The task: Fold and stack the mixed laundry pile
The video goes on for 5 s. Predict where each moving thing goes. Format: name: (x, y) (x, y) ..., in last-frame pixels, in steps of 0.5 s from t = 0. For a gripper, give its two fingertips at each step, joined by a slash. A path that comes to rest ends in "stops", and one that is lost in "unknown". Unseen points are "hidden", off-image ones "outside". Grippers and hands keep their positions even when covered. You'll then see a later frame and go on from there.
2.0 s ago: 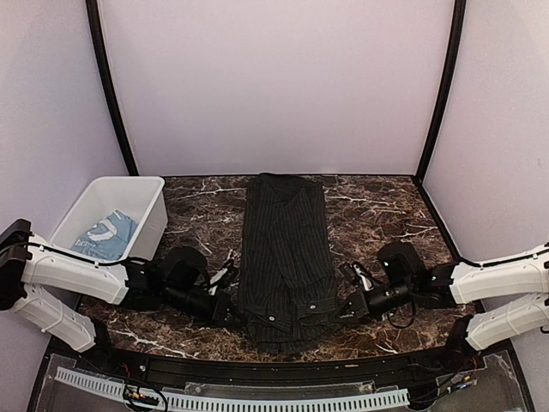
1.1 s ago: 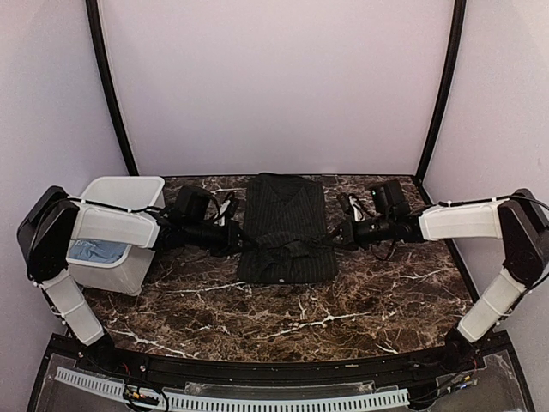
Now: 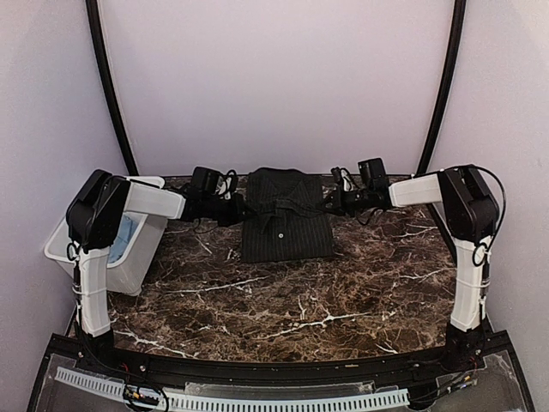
dark pinstriped shirt: (287, 216) (285, 215) (285, 214) (285, 214) (285, 214) (285, 214) (285, 214) (284, 214) (282, 235) (279, 253) (278, 256)
left gripper: (256, 212)/(255, 215) (246, 187)/(236, 196) (247, 188)/(239, 197) (263, 218)/(258, 231) (270, 210)/(267, 217) (263, 189)/(262, 193) (276, 196)/(272, 202) (279, 203)/(276, 211) (273, 231)/(270, 241) (271, 254)/(271, 263) (264, 277)/(263, 284)
right gripper: (319, 205)/(321, 209) (328, 178)/(339, 189) (326, 177)/(341, 190) (308, 202)/(325, 216) (300, 218)/(313, 231) (299, 219)/(312, 231) (288, 191)/(299, 201) (286, 198)/(295, 209) (289, 226)/(301, 237) (278, 253)/(292, 263) (279, 287)/(293, 296)

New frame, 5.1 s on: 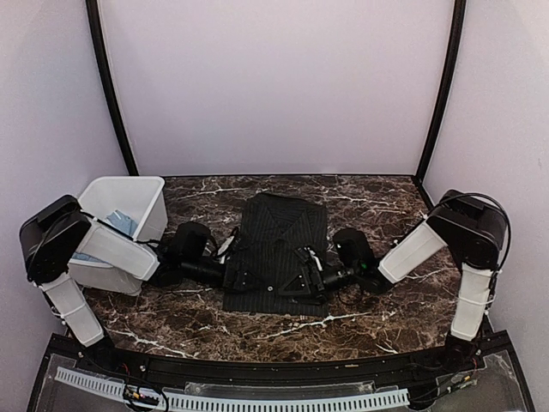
dark pinstriped shirt: (278, 257) (280, 258) (280, 258) (280, 258) (280, 262) (280, 268) (280, 278) (280, 275) (280, 272) (283, 267) (280, 291)
left gripper: (263, 280)/(262, 288) (271, 302)/(267, 314) (277, 314)/(272, 328) (279, 311)/(277, 324) (279, 313)/(278, 324) (277, 320)/(275, 327) (268, 317)/(265, 322) (269, 283)/(265, 286) (277, 261)/(272, 264) (282, 257)/(278, 260) (275, 287)/(270, 289)
right gripper: (280, 292)/(293, 300) (276, 262)/(284, 269) (274, 247)/(279, 253) (273, 257)/(279, 262) (273, 257)/(279, 262) (273, 248)/(279, 254) (282, 223)/(289, 230) (282, 225)/(288, 231) (282, 225)/(288, 231) (284, 226)/(290, 232) (282, 237)/(288, 242)

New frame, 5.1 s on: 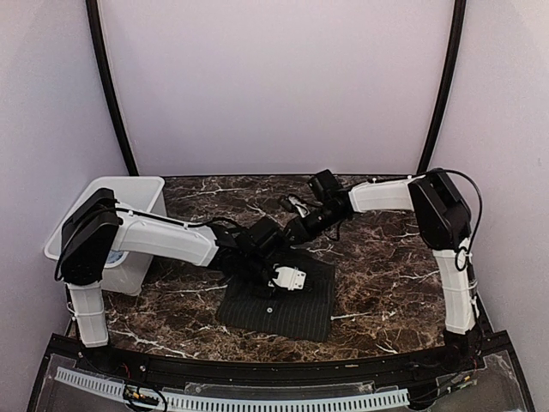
dark pinstriped shirt: (279, 295) (275, 305) (276, 300) (277, 281) (278, 279) (277, 276) (277, 276) (277, 276) (278, 274) (279, 266) (282, 259)
left gripper: (274, 293)/(269, 294) (268, 284)/(263, 286) (268, 276)/(264, 278) (273, 252)/(268, 255) (271, 254)/(266, 256) (273, 233)/(251, 239) (263, 222)/(241, 231) (252, 237)/(237, 241) (249, 240)/(241, 243) (250, 233)/(246, 236) (253, 231)/(244, 237)
right gripper: (282, 239)/(288, 244) (280, 232)/(286, 238) (283, 249)/(290, 254) (291, 243)/(297, 248) (285, 233)/(292, 238) (309, 212)/(325, 216) (317, 230)/(332, 233) (315, 245)/(330, 247) (318, 249)/(327, 252) (320, 248)/(326, 251) (315, 234)/(325, 238)

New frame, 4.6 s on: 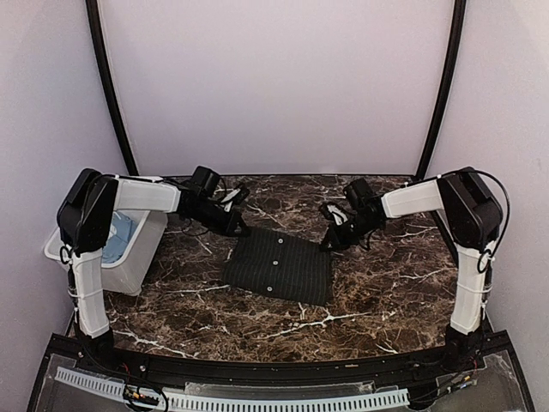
dark pinstriped shirt: (280, 265) (282, 258) (285, 250) (285, 250) (284, 245) (283, 241) (284, 243) (284, 244) (279, 244) stops
left gripper: (250, 232)/(246, 235) (253, 231)/(243, 237) (257, 230)/(240, 239) (267, 255)/(259, 267) (268, 248)/(262, 262) (268, 243)/(263, 256) (276, 244)/(269, 255) (282, 248)/(272, 258) (284, 259)/(268, 270) (286, 269)/(264, 282) (299, 282)/(280, 292)
right gripper: (320, 248)/(326, 251) (314, 232)/(325, 236) (308, 216)/(324, 222) (287, 258)/(303, 264) (294, 258)/(310, 267) (305, 253)/(321, 262) (314, 236)/(327, 242) (319, 227)/(331, 232) (317, 239)/(328, 247) (314, 251)/(325, 262) (313, 253)/(324, 267)

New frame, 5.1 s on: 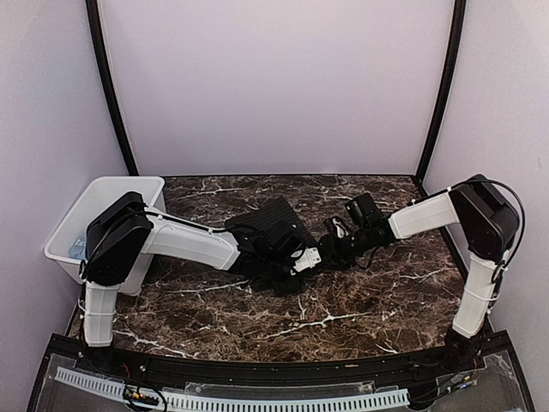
left gripper: (301, 284)/(282, 294) (301, 282)/(282, 292) (299, 276)/(284, 284) (294, 276)/(282, 283) (301, 277)/(286, 287) (310, 272)/(300, 281) (300, 274)/(293, 283) (297, 282)/(287, 291) (292, 285)/(280, 293) stops
right gripper: (313, 253)/(323, 267) (313, 256)/(324, 270) (312, 256)/(323, 270) (312, 254)/(320, 264) (313, 249)/(320, 258) (317, 246)/(323, 256) (314, 248)/(320, 256) (312, 253)/(320, 260) (315, 251)/(326, 268) (313, 253)/(323, 269) (310, 256)/(318, 268)

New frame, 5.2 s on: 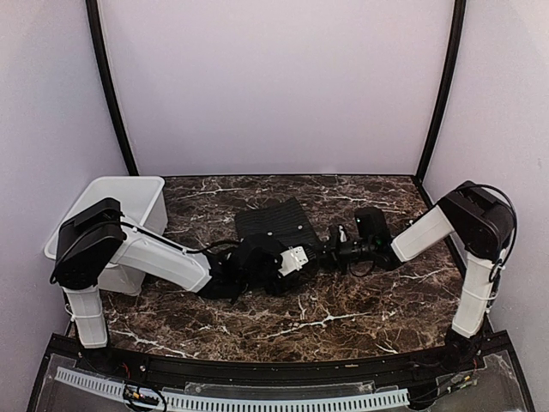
dark pinstriped shirt: (277, 242) (283, 243) (282, 243) (305, 243) (334, 258) (326, 279) (283, 257) (271, 258) (271, 258) (272, 256) (273, 251)
left gripper: (289, 285)/(276, 293) (297, 279)/(288, 288) (303, 276)/(295, 284) (316, 245)/(310, 252) (330, 228)/(324, 233) (318, 246)/(313, 250) (253, 222)/(249, 228) (246, 219)/(237, 230) (271, 296)/(250, 301) (282, 295)/(268, 301) (287, 270)/(276, 276)
right gripper: (309, 255)/(317, 266) (317, 250)/(320, 260) (316, 250)/(320, 262) (345, 220)/(358, 243) (378, 199)/(399, 223) (381, 203)/(403, 227) (379, 209)/(400, 231) (374, 217)/(394, 238) stops

